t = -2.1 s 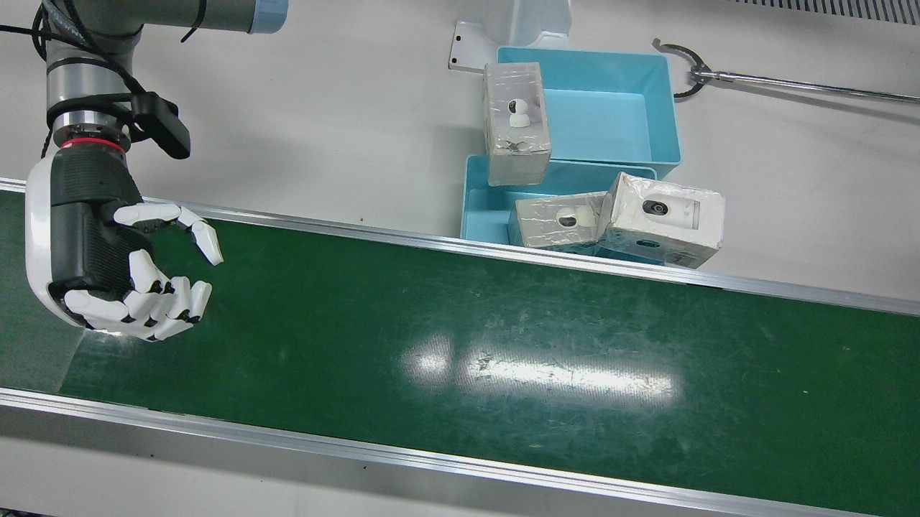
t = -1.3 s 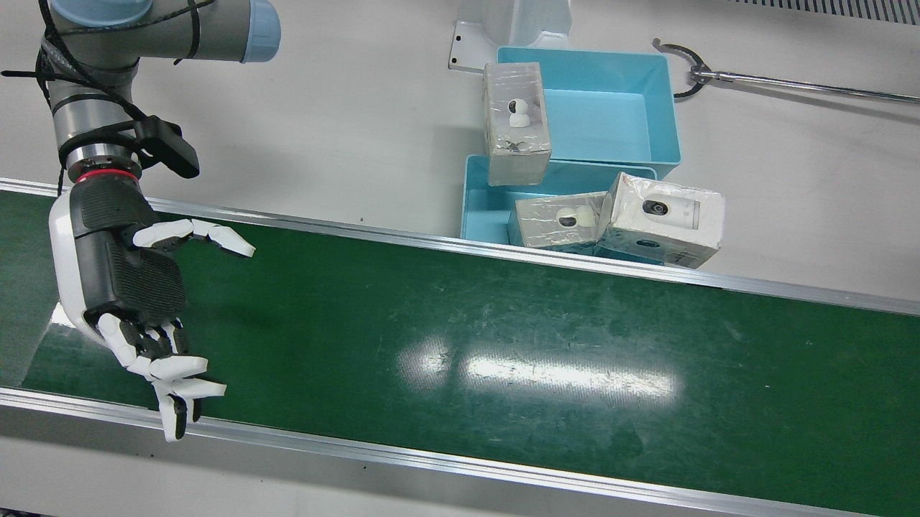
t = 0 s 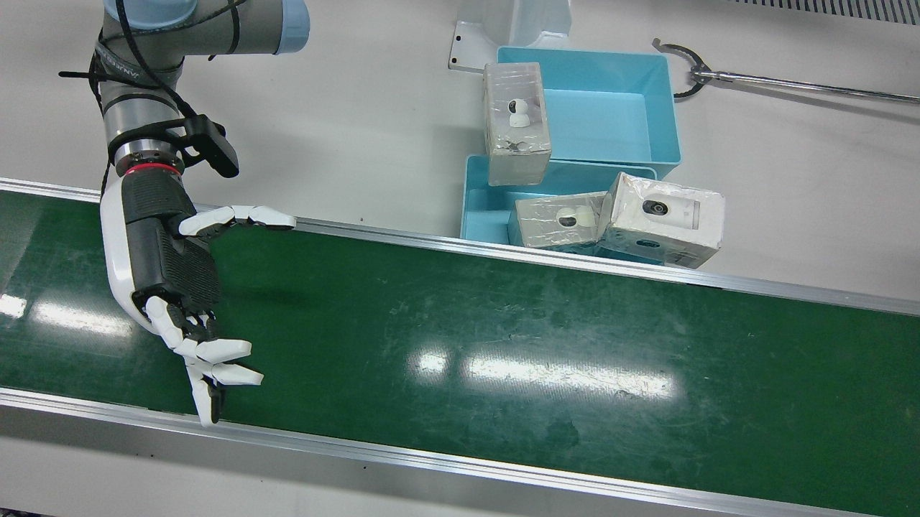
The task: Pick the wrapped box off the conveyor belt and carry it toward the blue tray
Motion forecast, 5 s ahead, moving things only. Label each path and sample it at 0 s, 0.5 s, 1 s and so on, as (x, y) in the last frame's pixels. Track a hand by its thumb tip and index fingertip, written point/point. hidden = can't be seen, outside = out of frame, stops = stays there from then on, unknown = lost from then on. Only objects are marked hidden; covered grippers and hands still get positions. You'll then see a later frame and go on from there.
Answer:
white plastic-wrapped box: hidden hidden hidden hidden (913, 416) (905, 411) (896, 406) (887, 400) (878, 394) (863, 390) (845, 385)
five-fingered robot hand: (293, 223)/(249, 348) (285, 226)/(238, 346) (278, 229)/(228, 345) (278, 231)/(229, 339) (285, 233)/(236, 330) (295, 219)/(248, 311) (302, 219)/(259, 302) (305, 238)/(266, 309) (309, 257)/(273, 317) (316, 246)/(279, 325) (324, 217)/(283, 334)

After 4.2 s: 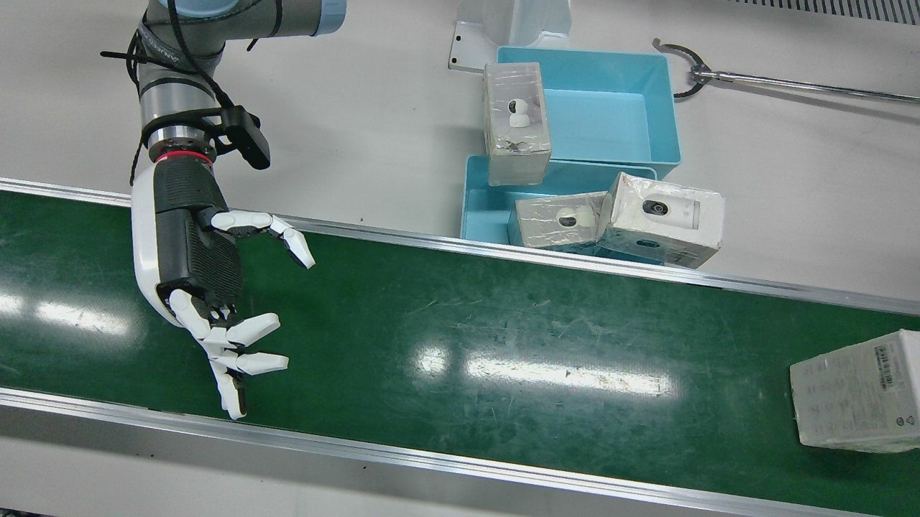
white plastic-wrapped box: (874, 392) (856, 388) (838, 384) (816, 379) (778, 374) (750, 370) (722, 365) (697, 361) (663, 357) (628, 352) (592, 347)
five-fingered robot hand: (310, 264)/(276, 320) (319, 234)/(281, 329) (328, 205)/(285, 338) (336, 191)/(290, 342) (334, 234)/(286, 326) (293, 241)/(244, 313) (259, 248)/(206, 301) (252, 252)/(189, 291) (260, 262)/(199, 311) (272, 274)/(216, 339) (284, 286)/(232, 368)

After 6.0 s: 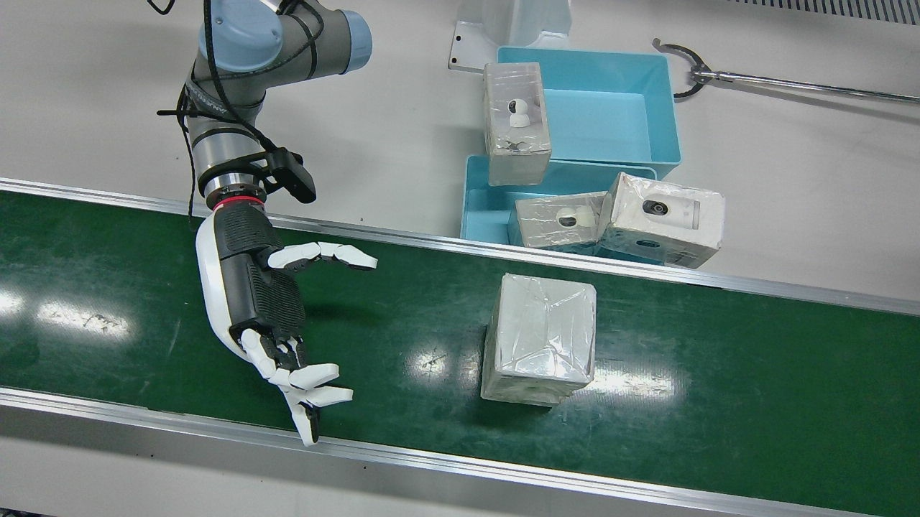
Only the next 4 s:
white plastic-wrapped box: (539, 339) (507, 334) (475, 330) (459, 318) (448, 305) (436, 291) (468, 242) (510, 183) (535, 148)
five-fingered robot hand: (374, 264)/(336, 371) (399, 266)/(364, 376) (425, 268)/(391, 381) (426, 257)/(399, 362) (420, 244)/(401, 336) (415, 230)/(403, 311) (446, 186)/(442, 257) (486, 134)/(489, 195) (510, 103)/(517, 158)

